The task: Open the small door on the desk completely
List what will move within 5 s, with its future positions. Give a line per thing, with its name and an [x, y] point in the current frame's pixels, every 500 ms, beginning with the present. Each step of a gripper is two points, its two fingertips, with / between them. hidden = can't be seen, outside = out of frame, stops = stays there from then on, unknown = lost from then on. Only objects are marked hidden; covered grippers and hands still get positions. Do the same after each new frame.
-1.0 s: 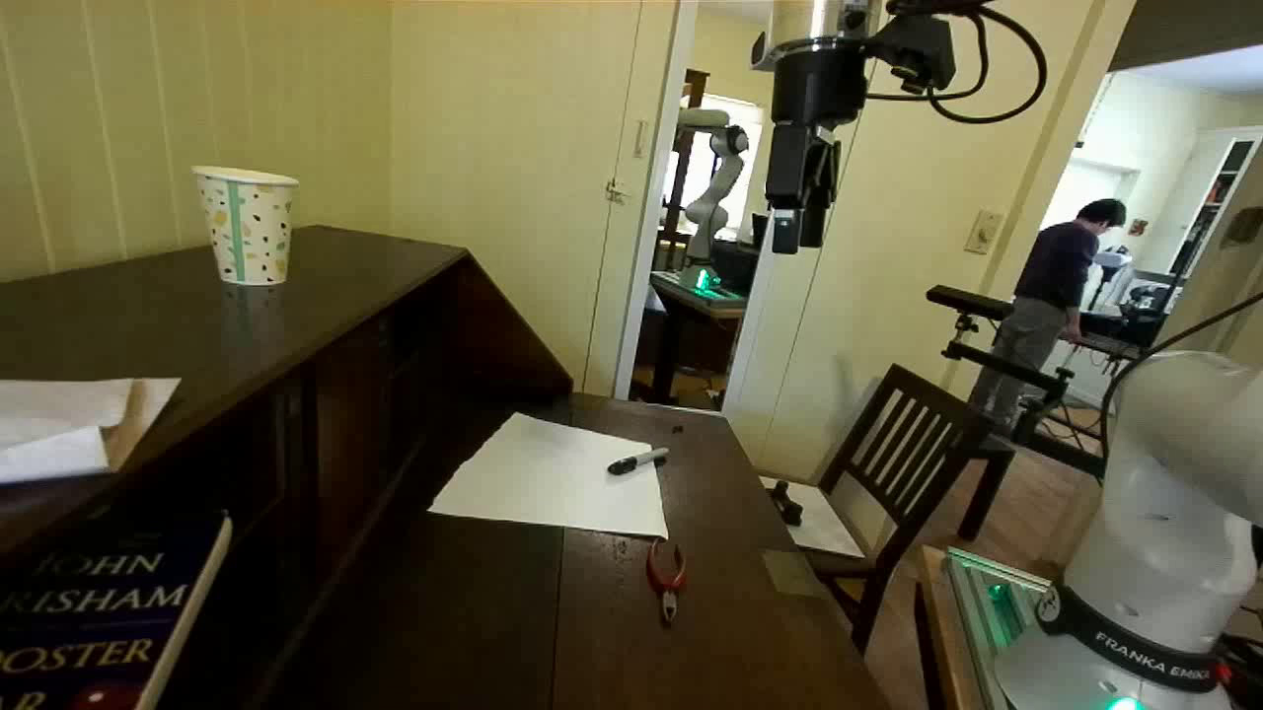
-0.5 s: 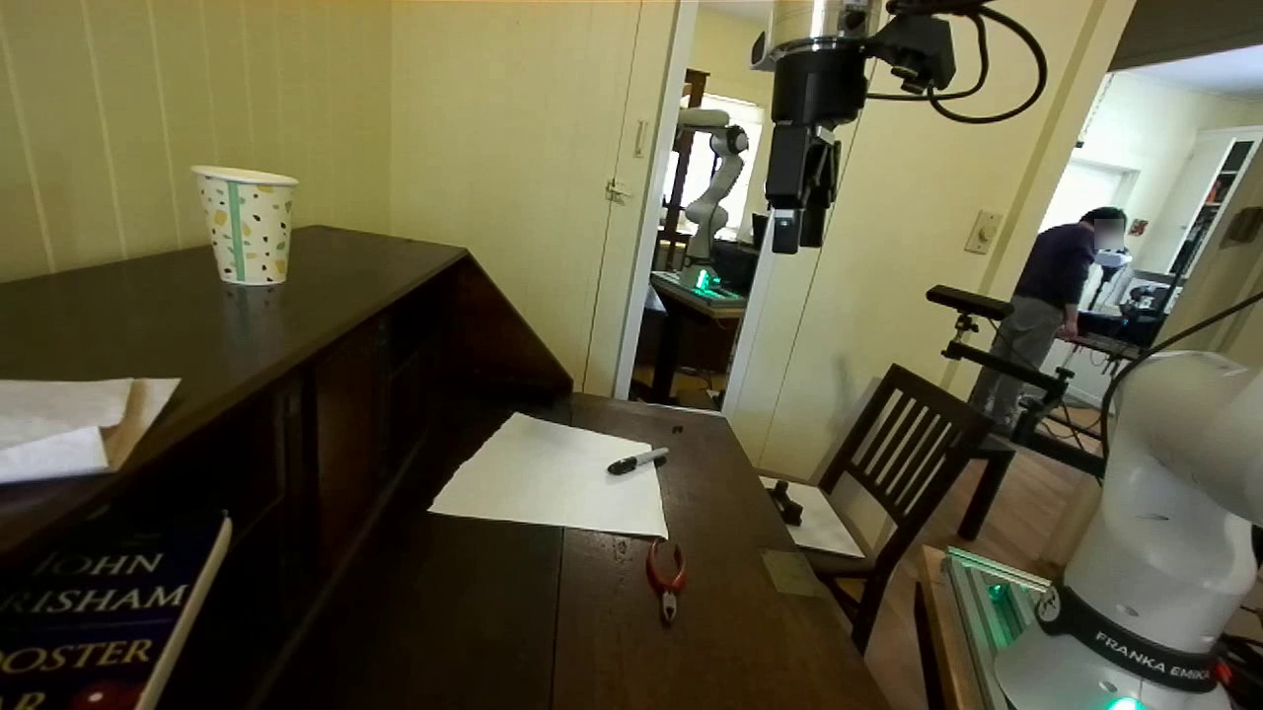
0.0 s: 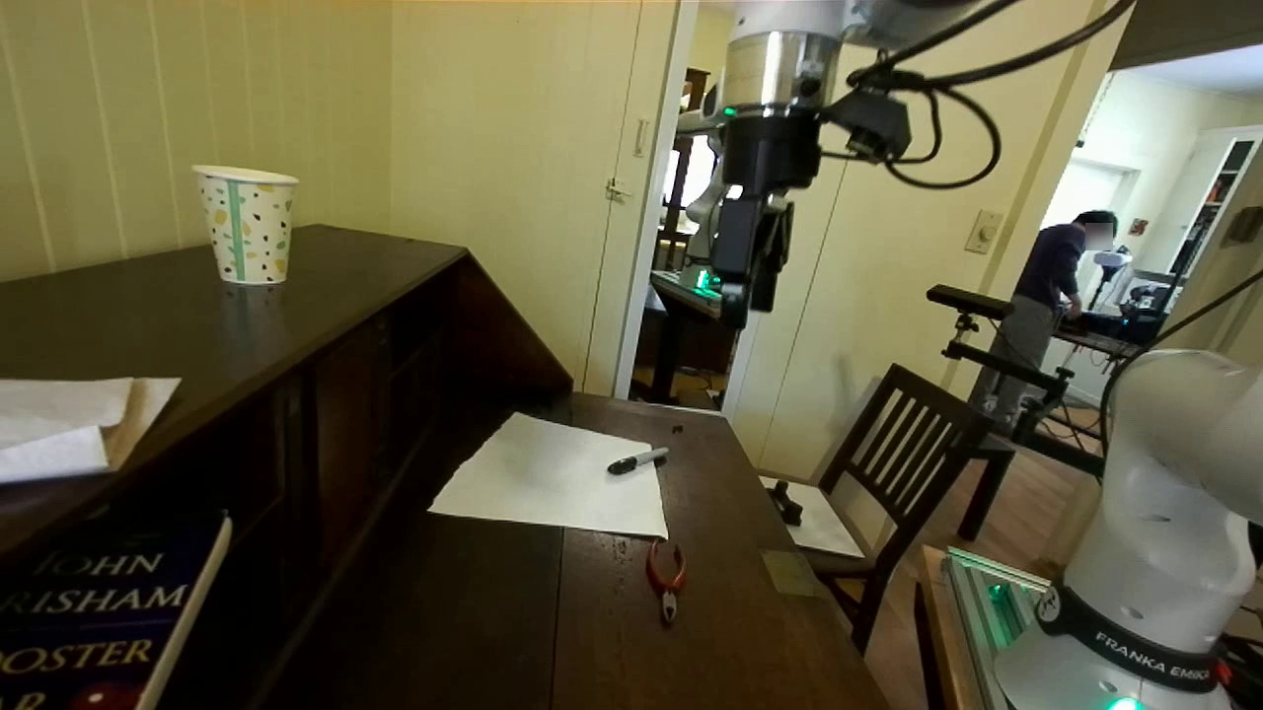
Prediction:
gripper: [760, 310]/[732, 326] [594, 458]/[565, 473] [468, 491]/[467, 491] [425, 476]/[424, 476] [419, 474]/[418, 474] [366, 486]/[366, 486] [321, 480]/[320, 480] [310, 471]/[310, 471] [311, 469]/[310, 469] [315, 455]/[314, 455] [338, 453]/[337, 453]

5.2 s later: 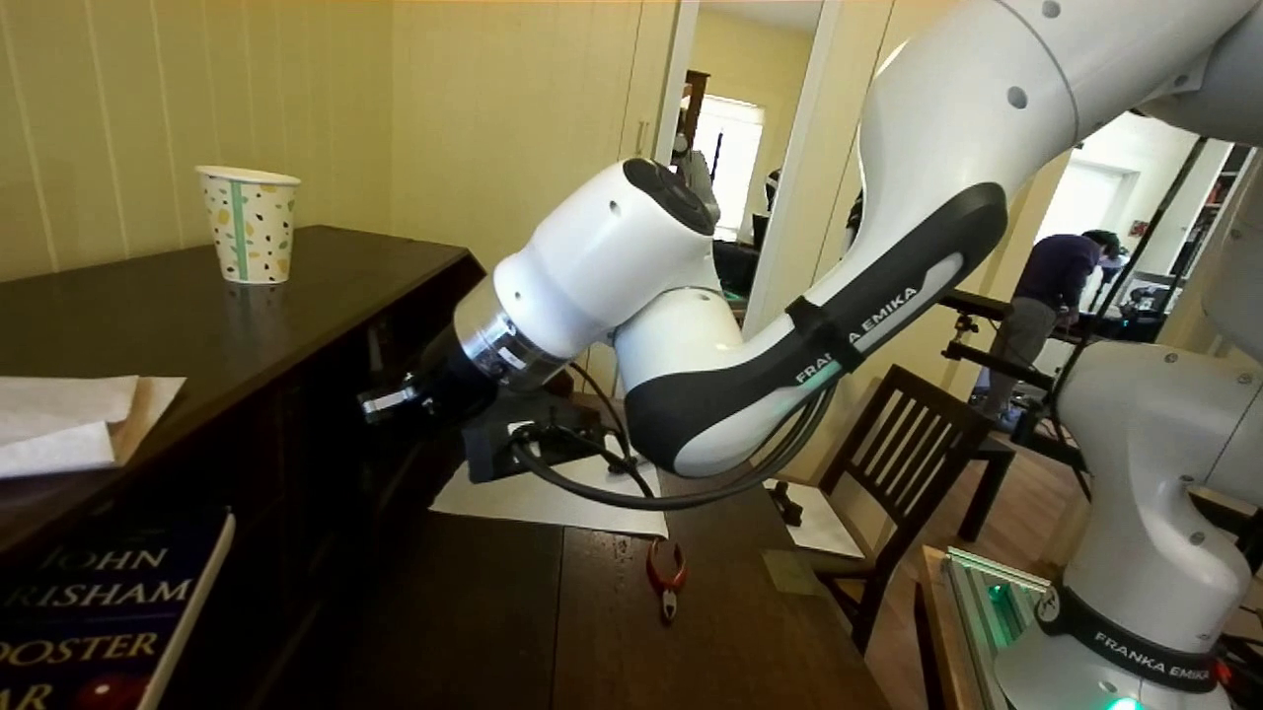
small dark wooden door: [373, 438] [386, 435] [398, 432] [409, 430] [410, 428] [420, 422] [430, 416] [437, 411] stops
gripper: [373, 451]/[372, 451] [447, 436]/[446, 436] [458, 430]/[458, 430] [456, 421]/[455, 421] [432, 415]/[431, 415] [439, 401]/[439, 401] [469, 375]/[469, 375] [500, 344]/[499, 344] [518, 325]/[517, 325] [479, 320]/[478, 320] [586, 220]/[557, 202]

